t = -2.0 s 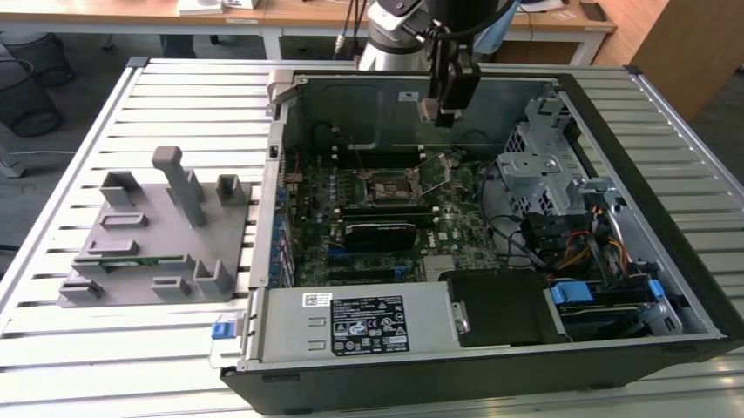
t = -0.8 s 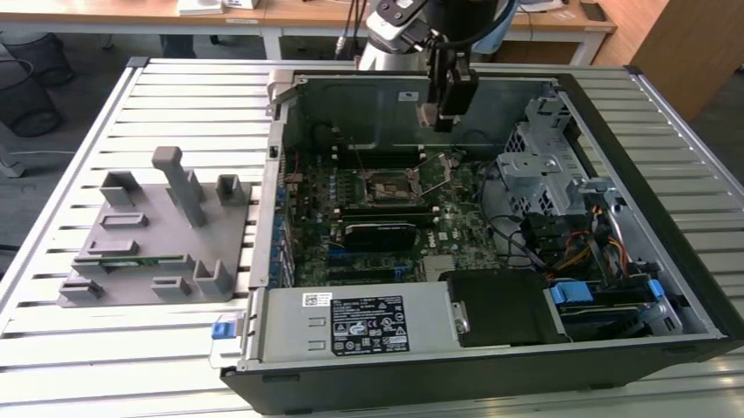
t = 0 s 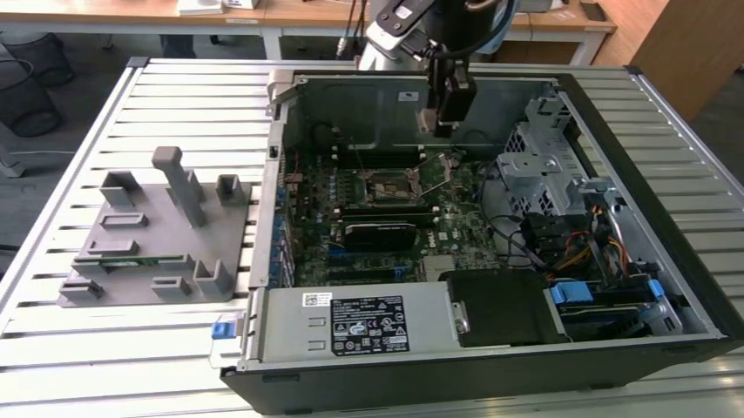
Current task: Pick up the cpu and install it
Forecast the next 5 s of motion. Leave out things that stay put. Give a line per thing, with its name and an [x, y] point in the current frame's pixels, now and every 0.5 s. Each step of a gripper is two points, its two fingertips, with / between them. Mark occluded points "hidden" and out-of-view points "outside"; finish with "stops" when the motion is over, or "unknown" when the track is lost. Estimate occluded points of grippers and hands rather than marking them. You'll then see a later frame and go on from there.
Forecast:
square silver CPU: [438, 122] [436, 127] [434, 130] [428, 134] [415, 138] [411, 142] [409, 147] [407, 152] [405, 155] [402, 159] [399, 162]
gripper: [440, 140]/[434, 118] [438, 145]/[432, 123] [437, 149]/[431, 127] [428, 154]/[421, 132] [418, 156]/[412, 134] [415, 160]/[409, 138] [414, 165]/[409, 143] [412, 169]/[407, 147] [407, 172]/[403, 150] [404, 175]/[399, 153] [402, 179]/[397, 157]

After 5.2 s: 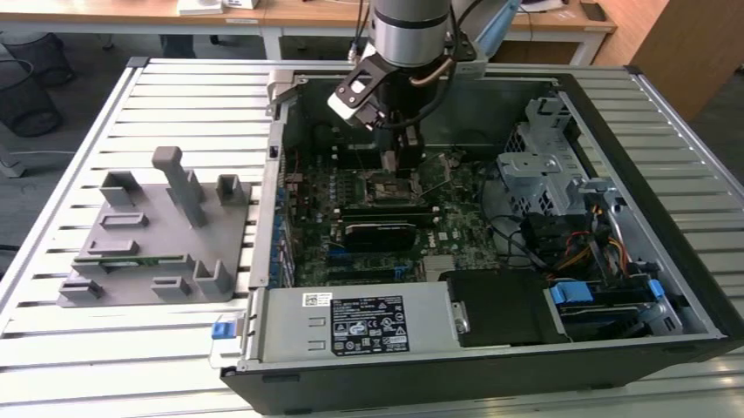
square silver CPU: [398, 164] [396, 167] [395, 170] [394, 173] [393, 175] [393, 177] [392, 179] stops
gripper: [401, 180]/[397, 158] [400, 184]/[396, 162] [399, 187]/[395, 166] [397, 189]/[393, 168] [396, 190]/[392, 169] [395, 193]/[391, 172] [393, 196]/[390, 175] [393, 199]/[389, 178] stops

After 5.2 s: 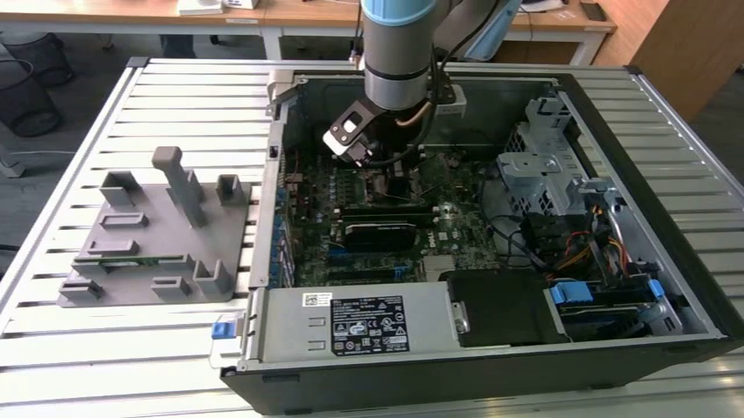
gripper: [391, 203]/[388, 182] [391, 203]/[388, 182] [391, 203]/[388, 182] [392, 204]/[388, 180] [392, 200]/[389, 176] [392, 191]/[390, 173] [392, 183]/[391, 175] [392, 177]/[391, 176] [392, 174]/[392, 173] stops

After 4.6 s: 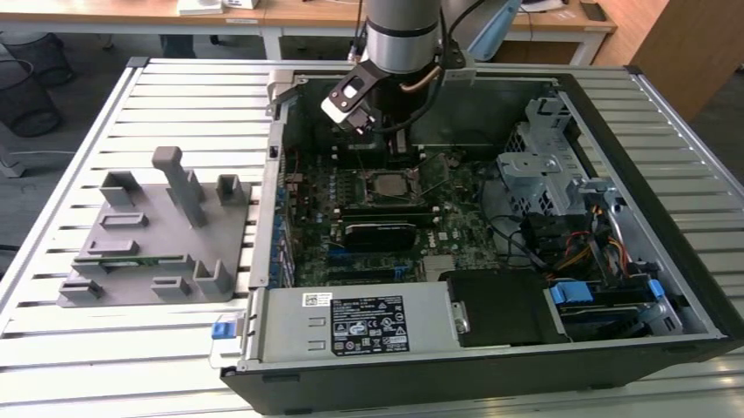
gripper: [392, 172]/[392, 172] [393, 168]/[393, 168] [394, 161]/[394, 161] [395, 151]/[395, 151] [395, 149]/[395, 148] [396, 151]/[396, 151] [403, 152]/[402, 151] [414, 152]/[414, 152] [415, 155]/[415, 154] [419, 156]/[419, 156] [421, 156]/[421, 156]

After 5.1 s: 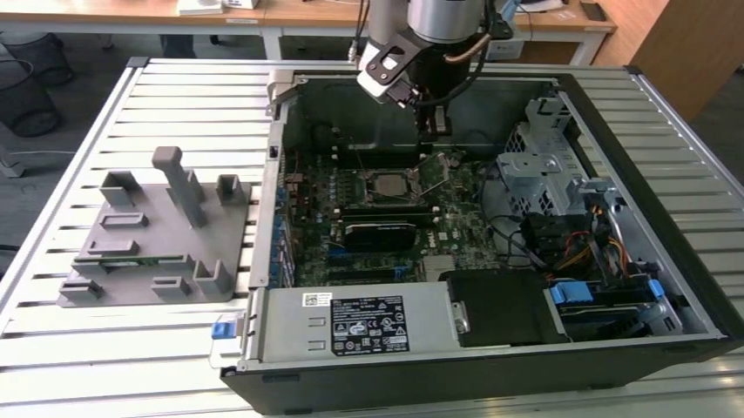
gripper: [422, 156]/[422, 156] [426, 157]/[426, 156] [435, 157]/[435, 157] [441, 160]/[440, 160] [447, 163]/[447, 163] [453, 163]/[453, 163] [454, 164]/[454, 164] [458, 165]/[458, 165] [460, 166]/[459, 166] [459, 169]/[459, 169] [457, 172]/[457, 171]

